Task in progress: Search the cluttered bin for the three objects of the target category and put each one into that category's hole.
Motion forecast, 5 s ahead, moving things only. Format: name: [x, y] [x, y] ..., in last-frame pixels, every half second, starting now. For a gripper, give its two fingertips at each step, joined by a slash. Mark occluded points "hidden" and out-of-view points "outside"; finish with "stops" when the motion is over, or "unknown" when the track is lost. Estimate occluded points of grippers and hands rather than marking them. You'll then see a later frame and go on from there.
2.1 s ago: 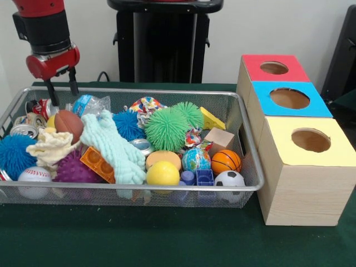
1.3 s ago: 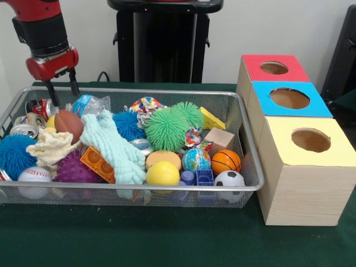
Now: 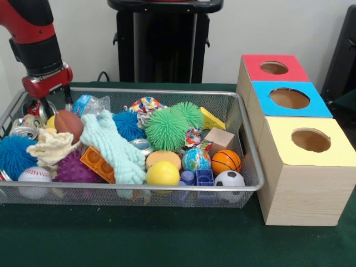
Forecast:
yellow plush duck: [49, 135] [49, 135] [47, 138] [42, 139] [39, 139] [39, 139] [41, 141] [41, 145] [38, 142] [26, 131] [15, 125]
cream knitted cloth: [52, 148] [52, 148] [53, 150] [55, 153] [56, 155] [55, 156] [53, 156] [52, 157] [50, 153] [49, 151] [48, 150]
brown toy football: [69, 126] [70, 127] [73, 128] [77, 129] [81, 132] [83, 135] [80, 139] [79, 140] [78, 139] [77, 138] [75, 140]
yellow ball: [60, 126] [60, 127] [59, 132] [58, 136] [57, 138] [56, 137] [54, 136] hidden hidden [53, 127] [55, 127]
crushed plastic bottle: [90, 106] [90, 106] [91, 106] [88, 106] [83, 108] [78, 111] [79, 109] [79, 108] stops
crushed red soda can: [39, 110] [40, 110] [42, 111] [45, 112] [46, 113] [44, 113] hidden hidden hidden hidden [41, 108]
crushed silver-topped can: [23, 133] [23, 134] [25, 133] [26, 133] [27, 133] [26, 133] [25, 132] [22, 130] [17, 127] [13, 126] hidden
gripper: [69, 112]/[55, 121] [70, 114]/[56, 122] [64, 124]/[49, 131] [65, 130]/[48, 136] [74, 131]/[56, 136] [74, 139]/[57, 145] [77, 156]/[62, 162] [74, 159]/[62, 167] [67, 152]/[55, 162] [54, 138]/[38, 148] [41, 132]/[24, 142]

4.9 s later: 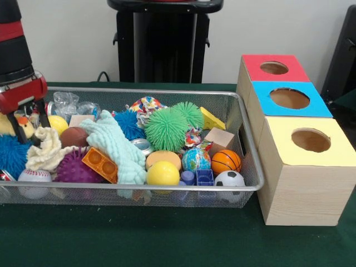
yellow plush duck: [16, 126] [14, 123] [16, 122] [20, 122] [27, 123] [29, 119] [40, 110] [73, 99] [92, 87] [102, 66] [126, 42]
gripper: [43, 133]/[26, 143] [41, 131]/[23, 140] [43, 132]/[25, 141] [39, 138]/[37, 139] [48, 140]/[47, 140] [46, 137]/[46, 137] [56, 125]/[56, 125] [88, 115]/[88, 116] [109, 107]/[109, 107] [117, 87]/[117, 87] [146, 64]/[146, 64]

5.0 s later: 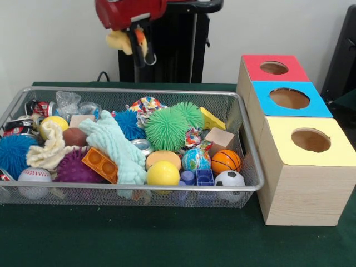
yellow plush duck: [126, 42] [176, 44] [206, 48] [242, 44] [279, 43] [284, 48] [269, 56] [269, 59] [278, 56] [279, 48] [278, 48]
gripper: [147, 64]/[147, 64] [198, 66]/[197, 67] [225, 68]/[224, 68] [261, 63]/[261, 63] [305, 58]/[305, 58] [291, 73]/[291, 73] [276, 80]/[276, 80] [286, 78]/[286, 78] [294, 74]/[293, 74] [294, 67]/[293, 67] [291, 66]/[290, 66]

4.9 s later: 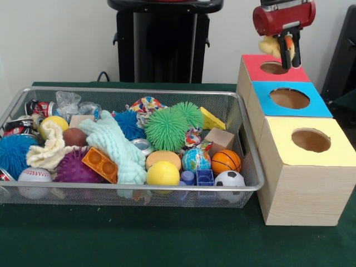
yellow plush duck: [276, 47] [283, 51] [281, 57] [276, 59] [278, 58] [290, 54] [297, 53] [299, 52] [296, 53] [289, 56] [281, 62]
gripper: [291, 66]/[290, 66] [297, 69]/[297, 70] [292, 74]/[292, 75] [285, 75]/[284, 75] [288, 73]/[288, 74] [306, 68]/[305, 69] [313, 68]/[313, 68] [314, 67]/[313, 67] [312, 67]/[312, 67] [304, 70]/[303, 70] [308, 65]/[294, 73]

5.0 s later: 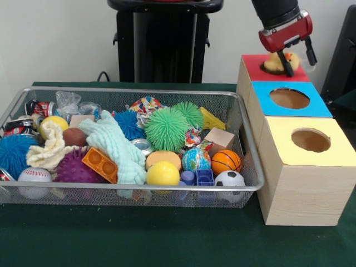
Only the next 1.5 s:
gripper: [308, 66]/[294, 73] [309, 64]/[293, 72] [309, 63]/[293, 71] [296, 66]/[279, 74]

